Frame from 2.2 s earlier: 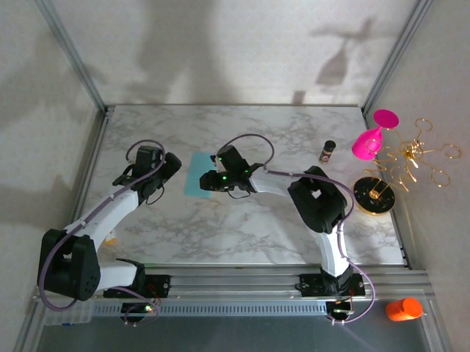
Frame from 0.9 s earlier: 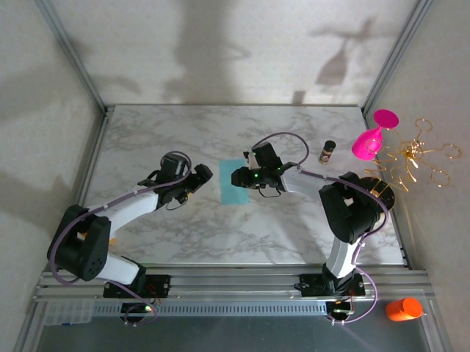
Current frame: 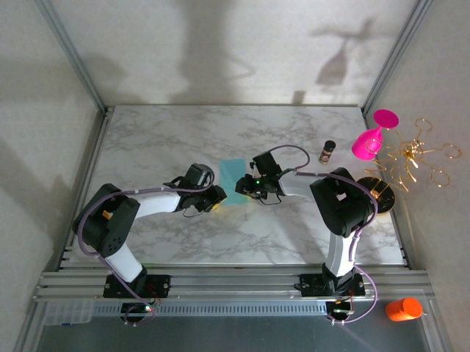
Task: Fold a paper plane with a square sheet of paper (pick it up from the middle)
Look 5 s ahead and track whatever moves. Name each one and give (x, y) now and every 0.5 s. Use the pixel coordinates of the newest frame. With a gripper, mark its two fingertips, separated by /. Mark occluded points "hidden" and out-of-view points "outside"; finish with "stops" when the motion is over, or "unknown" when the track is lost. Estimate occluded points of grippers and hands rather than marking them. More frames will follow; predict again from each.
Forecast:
light blue paper sheet: (234, 181) (234, 181) (234, 181) (235, 181) (236, 179) (235, 176) (234, 176) (233, 176) (228, 182) (226, 189) (227, 191)
robot's left gripper: (219, 203)/(225, 198) (222, 202)/(227, 197) (223, 193)/(228, 190) (224, 191)/(227, 189) (227, 184)/(227, 184) (227, 184)/(227, 184) (227, 185)/(227, 185) (227, 185)/(227, 185) (212, 178)/(216, 174) (223, 181)/(225, 180) (225, 182)/(225, 182)
robot's right gripper: (238, 191)/(243, 193) (238, 191)/(243, 193) (238, 191)/(243, 193) (238, 190)/(244, 193) (242, 178)/(253, 176) (233, 194)/(244, 183) (230, 198)/(240, 185) (231, 194)/(236, 187) (230, 203)/(230, 203) (225, 211)/(226, 211) (227, 207)/(228, 207)

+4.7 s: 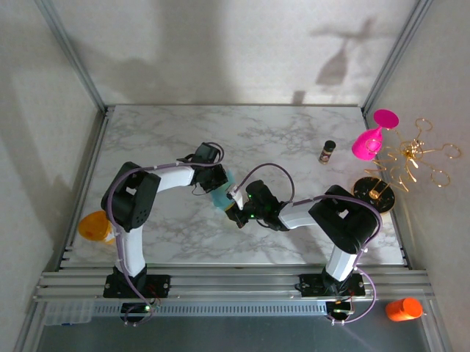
robot's right gripper: (225, 212)/(226, 211) (229, 203)/(230, 203) (231, 199)/(231, 199) stops

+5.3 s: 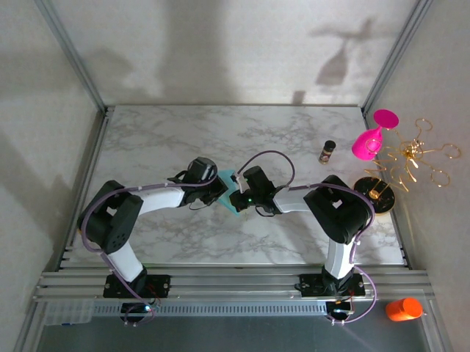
robot's right gripper: (231, 199)/(232, 199) (231, 199)/(231, 199) (231, 198)/(231, 198) (229, 198)/(233, 197) (230, 185)/(237, 184) (231, 202)/(232, 202) (230, 204)/(231, 204) (232, 205)/(233, 205) (229, 206)/(229, 206) stops

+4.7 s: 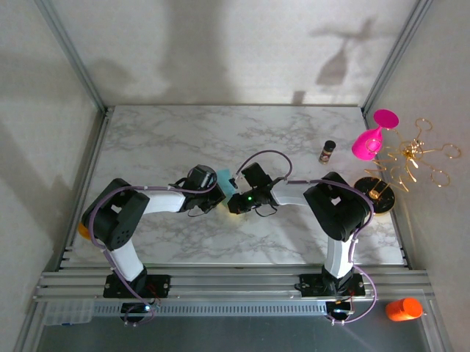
robot's left gripper: (222, 198)/(223, 198) (222, 198)/(222, 198) (222, 198)/(223, 197) (223, 192)/(225, 192) (217, 196)/(218, 196) (199, 191)/(200, 190) (218, 188)/(219, 188) (218, 196)/(218, 196) stops

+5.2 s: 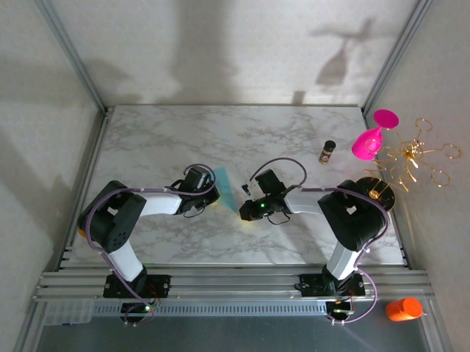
robot's left gripper: (216, 194)/(216, 194) (217, 193)/(217, 193) (218, 193)/(218, 193) (222, 195)/(223, 194) (220, 197)/(221, 197) (202, 191)/(203, 190) (192, 180)/(197, 175) (201, 192)/(207, 184) (203, 195)/(207, 189) (205, 192)/(208, 189) (207, 189)/(210, 186)
robot's right gripper: (240, 217)/(240, 217) (232, 200)/(232, 200) (231, 204)/(231, 204) (230, 204)/(231, 204) (231, 203)/(231, 203) (231, 202)/(231, 201) (225, 195)/(229, 195) (221, 184)/(225, 183) (224, 188)/(228, 188) stops

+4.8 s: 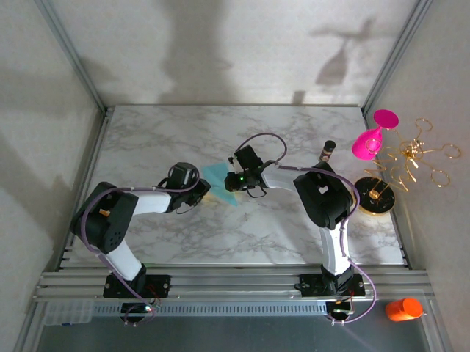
robot's left gripper: (206, 191)/(209, 188) (207, 189)/(210, 186) (205, 190)/(208, 186) (205, 190)/(208, 187) (207, 188)/(209, 186) (211, 187)/(213, 185) (212, 185)/(212, 185) (209, 186)/(209, 186) (213, 182)/(213, 181) stops
robot's right gripper: (227, 187)/(229, 186) (227, 187)/(229, 187) (227, 187)/(229, 187) (227, 187)/(229, 187) (227, 187)/(229, 187) (227, 187)/(229, 187) (229, 184)/(238, 183) (240, 174)/(262, 168) (234, 179)/(251, 172) (226, 197)/(237, 190) (225, 196)/(233, 191)

